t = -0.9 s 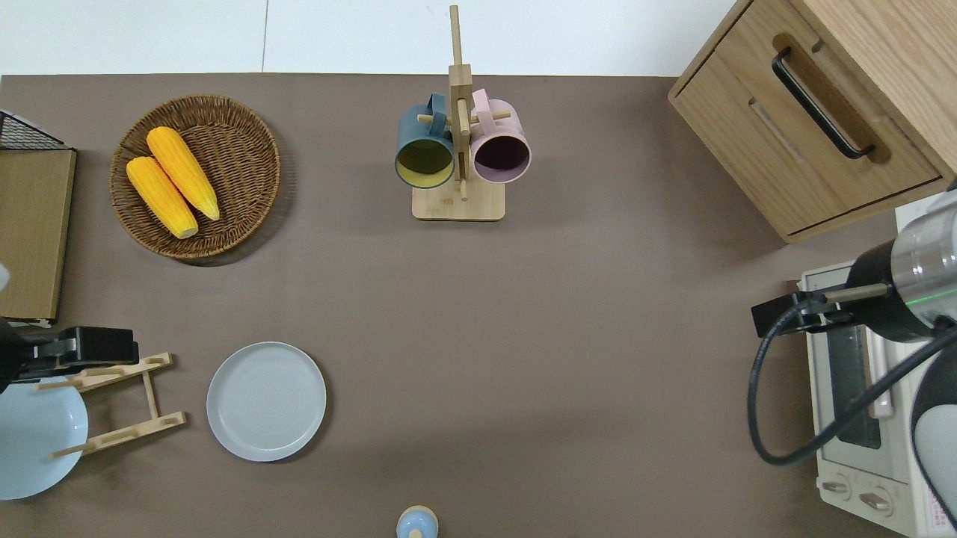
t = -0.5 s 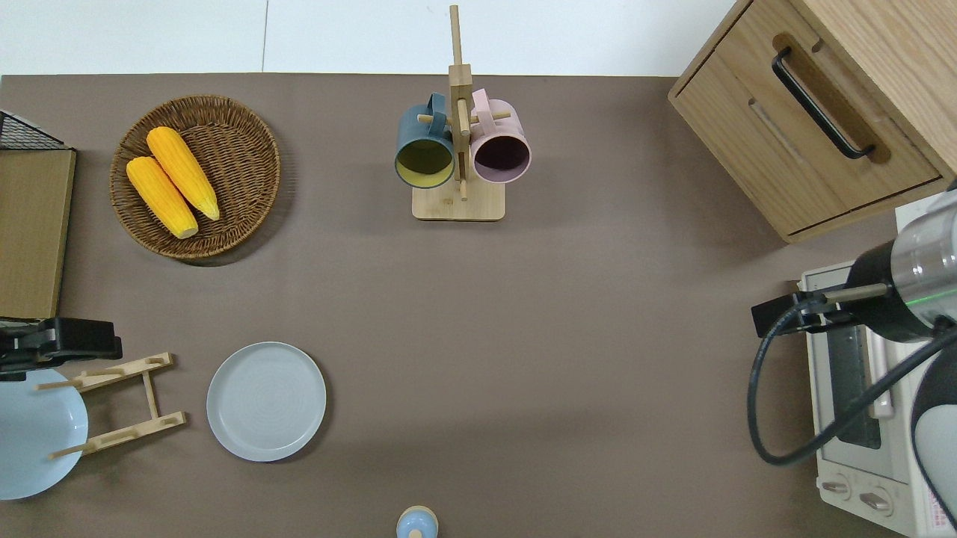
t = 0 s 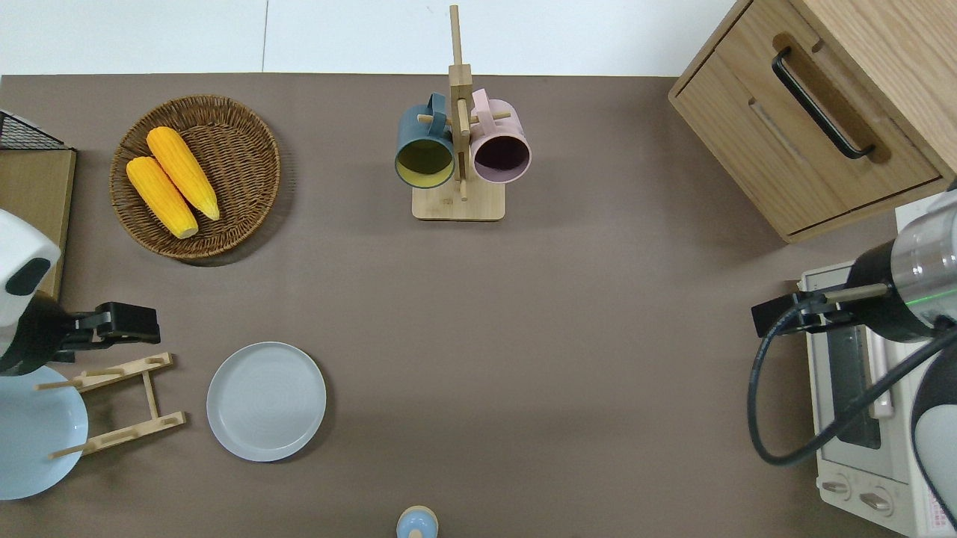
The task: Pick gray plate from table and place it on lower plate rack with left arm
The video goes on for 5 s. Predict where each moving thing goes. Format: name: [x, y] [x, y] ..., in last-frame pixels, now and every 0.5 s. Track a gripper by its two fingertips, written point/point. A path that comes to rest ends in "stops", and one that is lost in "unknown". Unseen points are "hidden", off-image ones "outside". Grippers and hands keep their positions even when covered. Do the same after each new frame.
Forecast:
gray plate: [266, 400] [266, 400] [266, 400] [268, 398] [274, 391] [281, 383] [262, 358] [208, 361] [154, 373] [101, 384] [76, 395]
robot's left gripper: [157, 335]/[78, 353] [195, 339]/[129, 355] [213, 376]/[151, 388] [239, 378]/[183, 389] [241, 378]/[206, 386] [233, 383]/[226, 384] [204, 367]/[203, 367] [152, 369]/[151, 369] [33, 393]/[31, 393] outside [2, 400]/[0, 400]

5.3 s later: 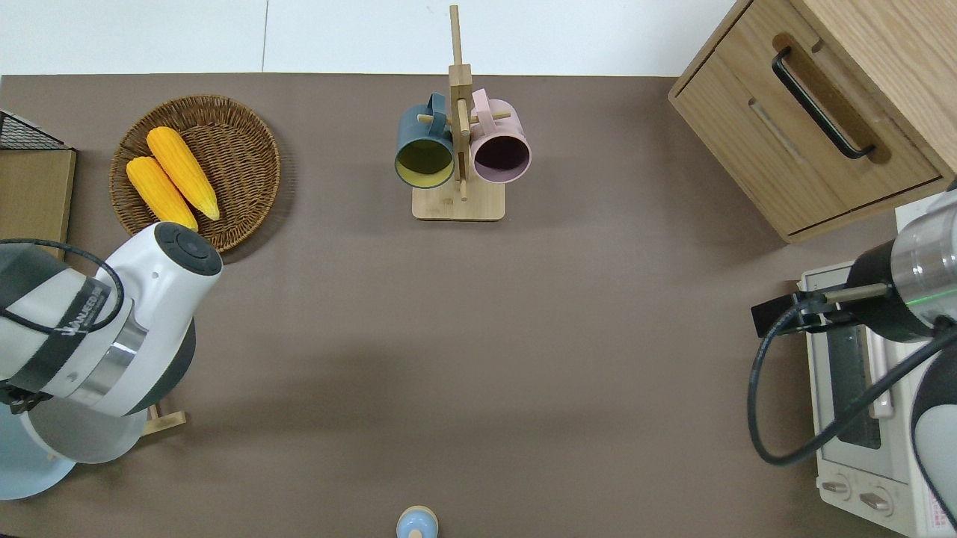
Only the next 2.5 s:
gray plate: [85, 400] [103, 402] stops
robot's left gripper: [19, 407]/[17, 407] [49, 409]/[44, 410] [113, 391]/[51, 405] [162, 347]/[82, 379] [158, 334]/[68, 371] [135, 361]/[41, 370]

